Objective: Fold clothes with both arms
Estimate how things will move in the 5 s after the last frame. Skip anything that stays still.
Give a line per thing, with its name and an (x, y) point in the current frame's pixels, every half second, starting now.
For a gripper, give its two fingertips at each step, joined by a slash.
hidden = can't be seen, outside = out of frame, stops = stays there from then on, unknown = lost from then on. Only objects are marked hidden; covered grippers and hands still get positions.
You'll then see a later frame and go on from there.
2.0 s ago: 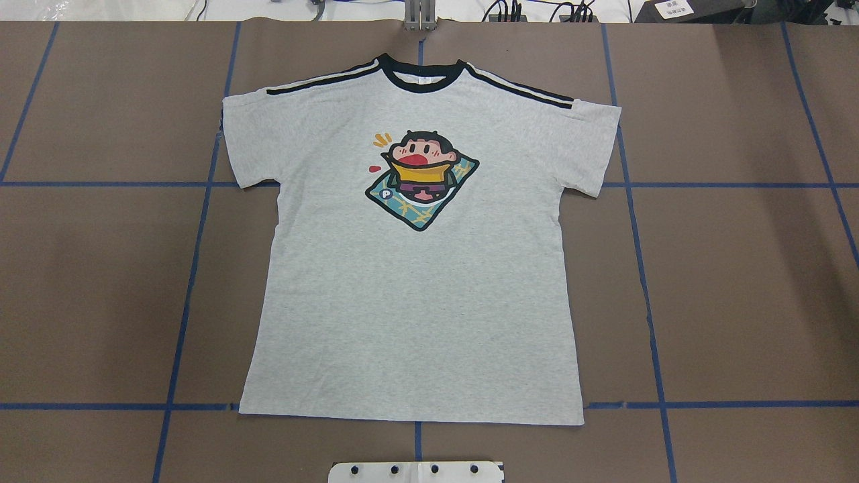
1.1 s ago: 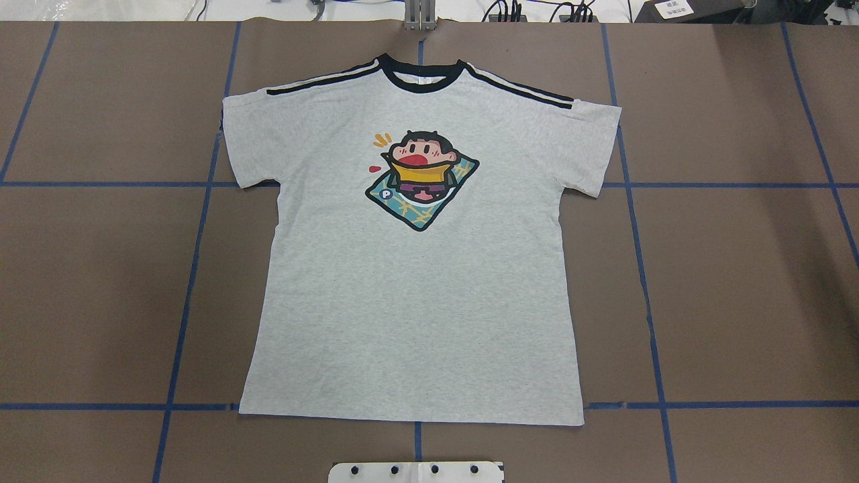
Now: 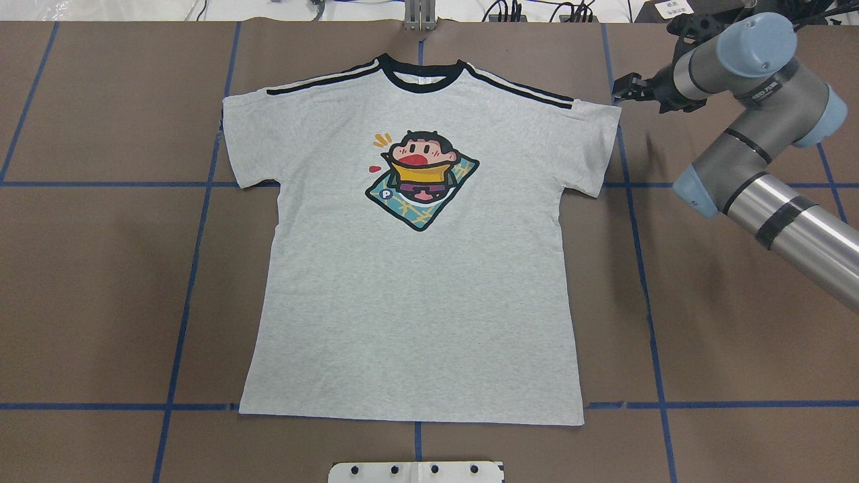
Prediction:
robot's left gripper: outside outside outside outside outside outside outside (25, 114)/(65, 126) (159, 111)/(199, 111) (208, 92)/(243, 85) (220, 99)/(246, 97)
robot's right gripper: (614, 103)/(654, 112) (597, 98)/(631, 112) (607, 111)/(615, 114) (580, 101)/(580, 101) (511, 94)/(511, 94) (506, 84)/(507, 85) (479, 79)/(509, 95) (500, 89)/(539, 111) (546, 114)/(586, 138) (569, 124)/(609, 148) (573, 126)/(613, 150)

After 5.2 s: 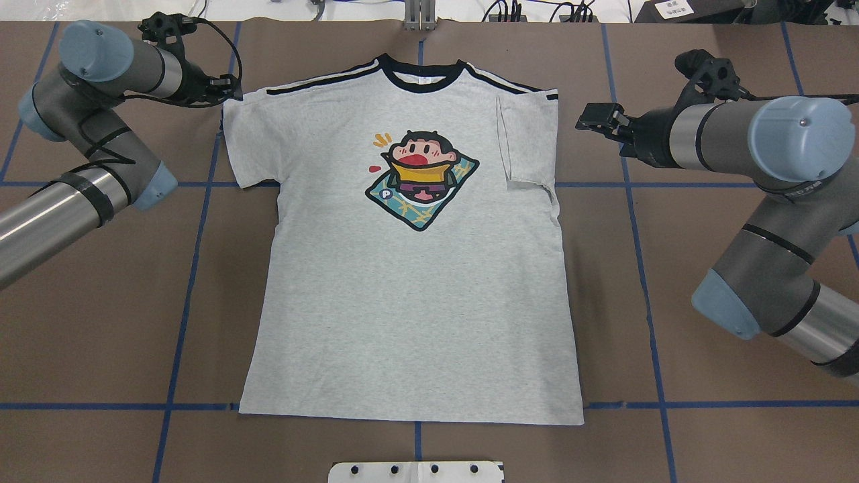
robot's left gripper: (220, 101)/(243, 99) (220, 103)/(239, 101) (238, 95)/(238, 95) (291, 71)/(291, 71) (331, 81)/(331, 81) (333, 80)/(352, 77) (319, 152)/(357, 142) (307, 181)/(344, 170) (300, 186)/(337, 175) stops
robot's right gripper: (577, 127)/(617, 152) (586, 131)/(626, 156) (588, 133)/(628, 157) (587, 133)/(627, 157) (586, 131)/(626, 156) (580, 137)/(620, 161) (543, 230)/(587, 258) (536, 337)/(578, 372) (541, 376)/(578, 411) (543, 401)/(581, 435) (552, 409)/(581, 434)

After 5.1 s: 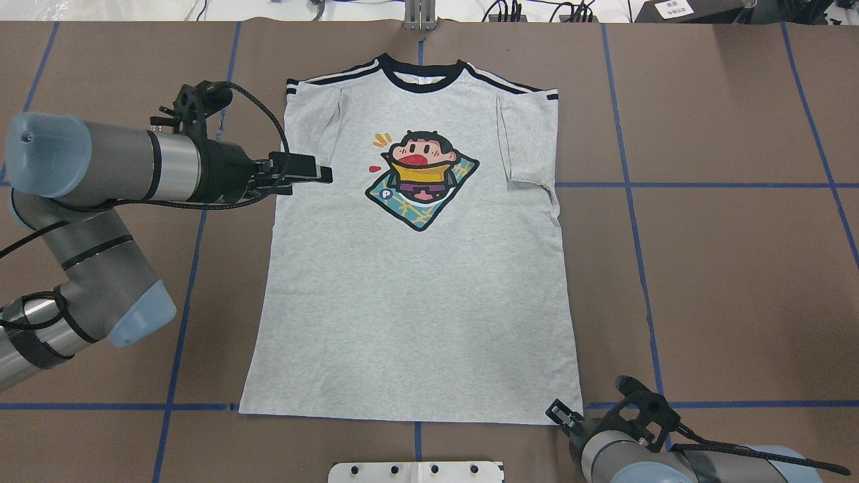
grey cartoon T-shirt: (419, 250) (419, 250) (419, 250) (419, 250) (419, 250) (419, 250) (419, 250) (420, 259) (421, 277) (419, 250) (420, 210)
robot's left gripper: (295, 188)/(331, 177) (294, 198)/(331, 184) (262, 286)/(301, 270) (214, 372)/(258, 351) (223, 405)/(266, 383) (245, 412)/(281, 394) (251, 410)/(272, 400) (259, 413)/(261, 412) (276, 456)/(277, 456) (260, 372)/(262, 371) (272, 230)/(274, 229)
robot's right gripper: (555, 411)/(580, 433) (577, 421)/(578, 422) (573, 423)/(573, 423) (569, 423)/(570, 423) (571, 423)/(572, 423) (571, 423)/(572, 424) (569, 423)/(570, 424) (568, 423)/(568, 424) (575, 428)/(576, 429) (571, 343)/(572, 343) (568, 211)/(569, 212)

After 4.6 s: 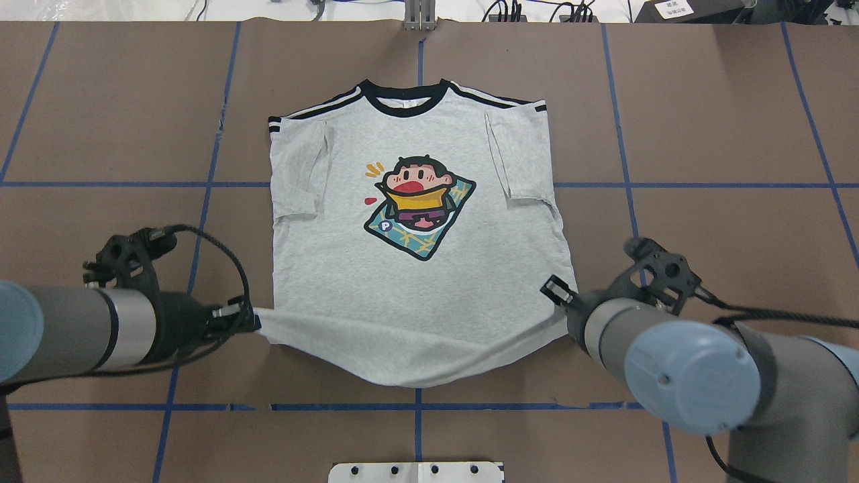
grey cartoon T-shirt: (419, 233) (421, 200) (418, 183) stops
robot's left gripper: (258, 324)/(259, 323) (277, 202)/(278, 201) (273, 148)/(274, 148) (271, 138)/(273, 138) (260, 114)/(269, 110) (250, 112)/(290, 95) (263, 114)/(300, 97) stops
robot's right gripper: (561, 301)/(562, 302) (567, 180)/(567, 181) (554, 114)/(554, 114) (547, 108)/(548, 108) (539, 100)/(549, 107) (520, 109)/(556, 133) (534, 186)/(571, 214) (541, 216)/(575, 245) (544, 224)/(574, 250) (550, 233)/(566, 246) (560, 244)/(561, 244)

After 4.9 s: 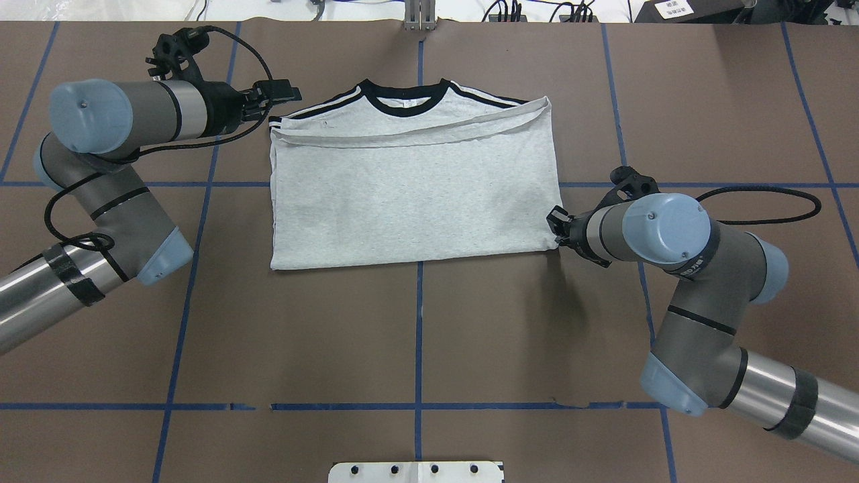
grey cartoon T-shirt: (417, 178) (443, 223) (483, 325) (491, 341) (491, 342) (491, 342) (491, 342) (491, 342) (491, 342) (489, 340) (439, 295)
robot's left gripper: (263, 113)/(299, 97) (273, 130)/(306, 108) (274, 209)/(306, 183) (279, 280)/(319, 254) (284, 328)/(328, 304) (297, 328)/(332, 310) (298, 326)/(328, 312) (301, 325)/(326, 312) (303, 324)/(326, 312) (312, 304)/(313, 303) (289, 191)/(290, 191)
robot's right gripper: (558, 242)/(559, 243) (574, 311)/(575, 312) (582, 471)/(583, 472) (574, 457)/(600, 478) (555, 277)/(590, 323) (558, 234)/(590, 278) (558, 231)/(591, 274) (554, 229)/(585, 271) (554, 229)/(585, 271) (553, 229)/(585, 271) (548, 221)/(578, 264)

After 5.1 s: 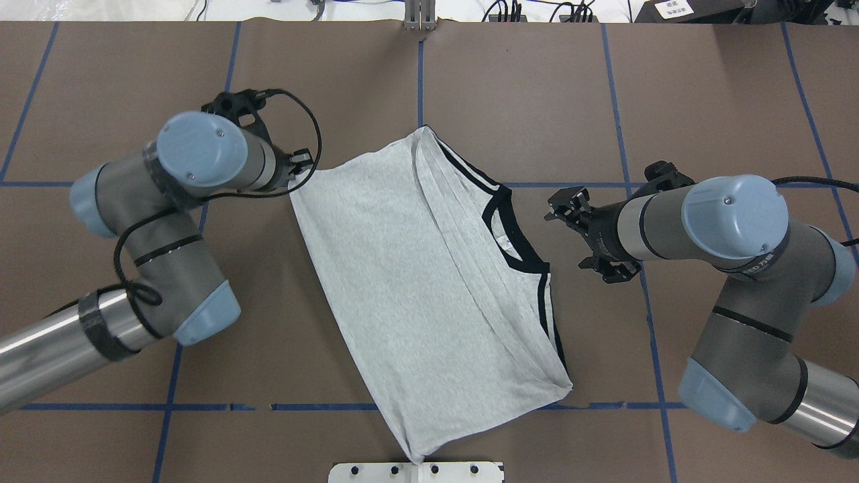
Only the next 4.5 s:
grey cartoon T-shirt: (432, 288) (404, 246) stops
robot's left gripper: (291, 174)/(292, 173) (322, 95)/(323, 95) (311, 98)/(335, 87) (297, 120)/(324, 107) (288, 128)/(315, 115) (283, 132)/(310, 120) stops
robot's right gripper: (546, 220)/(577, 262) (539, 214)/(570, 256) (502, 229)/(537, 266) (450, 275)/(500, 286) (455, 308)/(504, 290) (453, 329)/(497, 303) (449, 343)/(492, 315) (454, 346)/(495, 317) (499, 330)/(539, 300) (526, 321)/(565, 289)

